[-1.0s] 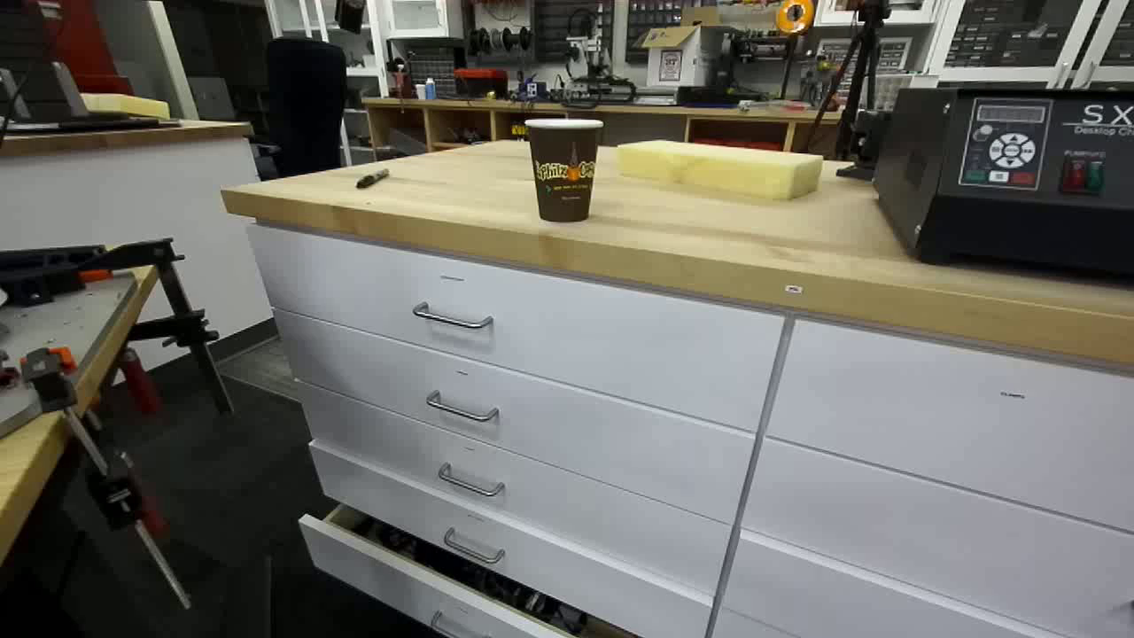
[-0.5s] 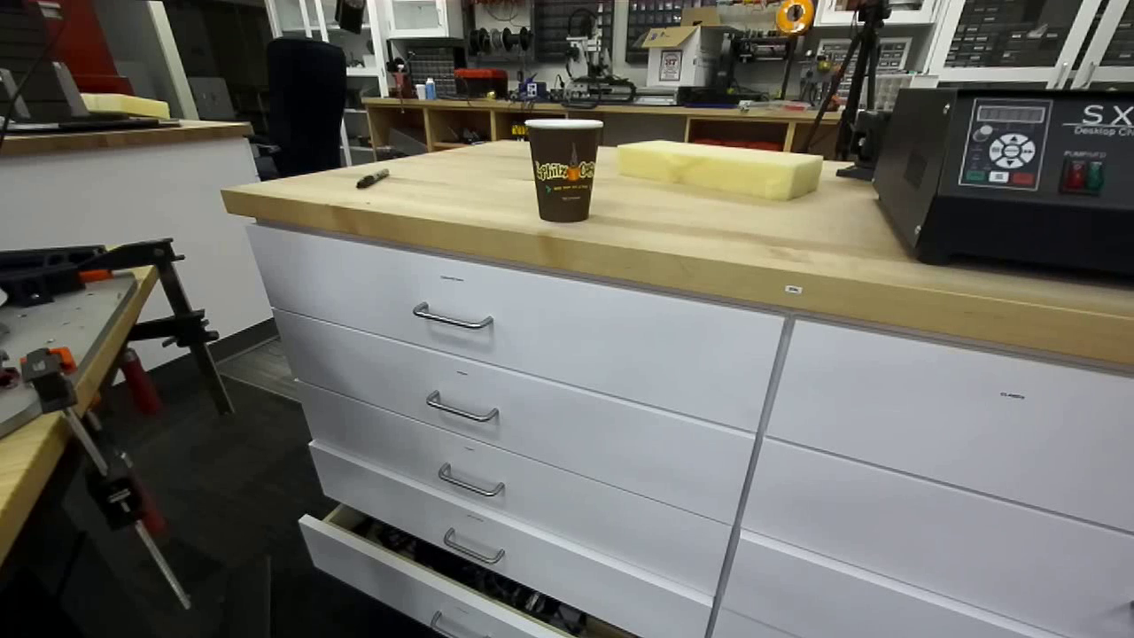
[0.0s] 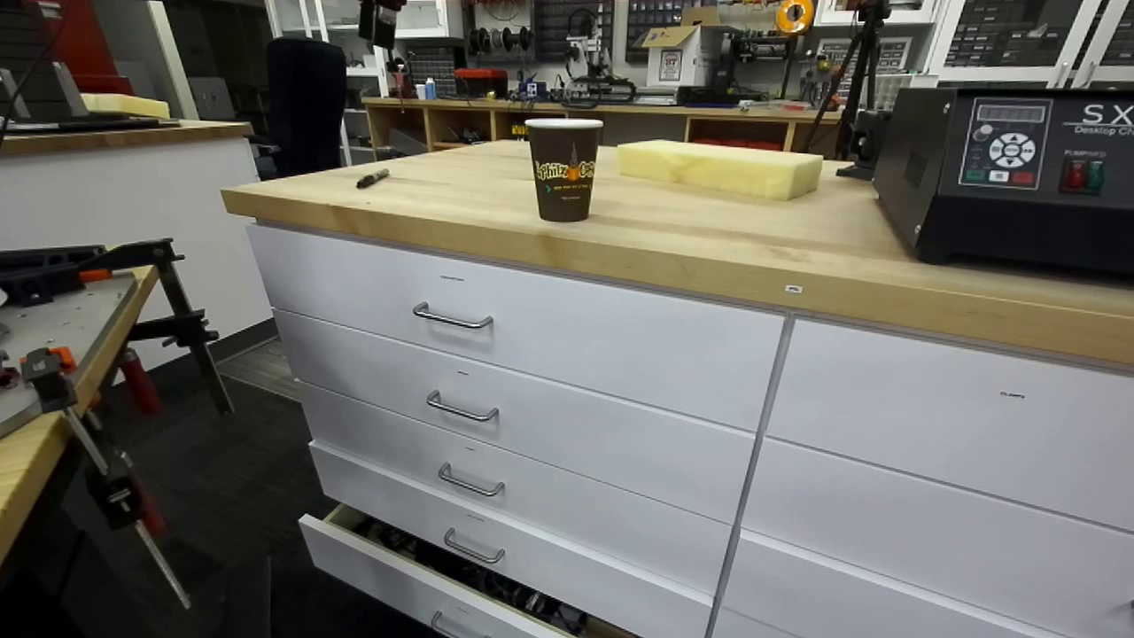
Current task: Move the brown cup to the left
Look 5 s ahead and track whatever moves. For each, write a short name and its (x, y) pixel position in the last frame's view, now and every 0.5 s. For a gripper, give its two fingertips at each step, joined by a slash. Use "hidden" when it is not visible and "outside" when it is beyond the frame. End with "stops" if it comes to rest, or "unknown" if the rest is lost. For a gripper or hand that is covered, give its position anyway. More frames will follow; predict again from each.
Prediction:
brown paper cup: (563, 168) (563, 168) (563, 168) (563, 168) (562, 170) (555, 167) (546, 160) (518, 153) (493, 146) (473, 143) (453, 139)
black robot gripper: (386, 48)/(367, 41) (431, 82)/(407, 76) (503, 99)/(462, 96) (530, 111)/(492, 106) (539, 129)/(505, 124) (536, 131)/(516, 128) (528, 120)/(521, 120) (501, 117)/(495, 116) (476, 115)/(471, 113) (453, 114)/(448, 112) (430, 112)/(426, 111)

